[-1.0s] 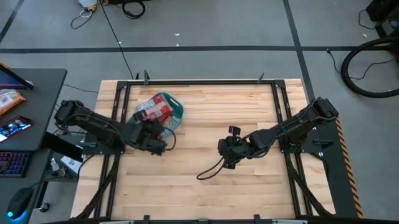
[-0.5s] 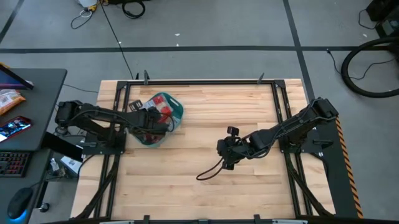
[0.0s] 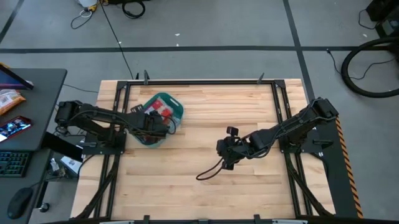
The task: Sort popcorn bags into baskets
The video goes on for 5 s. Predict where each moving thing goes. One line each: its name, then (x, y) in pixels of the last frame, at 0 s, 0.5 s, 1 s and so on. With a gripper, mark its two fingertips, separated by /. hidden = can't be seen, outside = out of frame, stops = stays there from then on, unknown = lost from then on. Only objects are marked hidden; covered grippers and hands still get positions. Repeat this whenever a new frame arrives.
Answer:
red popcorn bag: (153, 114) (153, 116) (153, 116) (155, 115) (159, 109) (166, 101) (170, 98) stops
teal plastic basket: (155, 121) (155, 121) (155, 121) (157, 119) (162, 113) (169, 105) (173, 101) stops
red and clear popcorn bag: (164, 129) (164, 129) (164, 129) (165, 127) (171, 121) (177, 112) (181, 109) stops
robot's left gripper: (147, 119)/(148, 122) (158, 124)/(159, 125) (158, 147)/(158, 147) (140, 148)/(140, 148) (147, 135)/(147, 135) (155, 120)/(155, 120) (157, 118)/(157, 118) (159, 127)/(159, 128) (153, 122)/(153, 122) (152, 125)/(152, 125) (151, 125)/(151, 127)
robot's right gripper: (218, 149)/(218, 147) (219, 148)/(220, 146) (228, 145)/(229, 143) (227, 146)/(228, 144) (226, 145)/(227, 143) (226, 145)/(226, 143) (226, 147)/(227, 145) (228, 143)/(228, 141) (234, 131)/(235, 129) (242, 121)/(242, 120) (245, 115)/(246, 113)

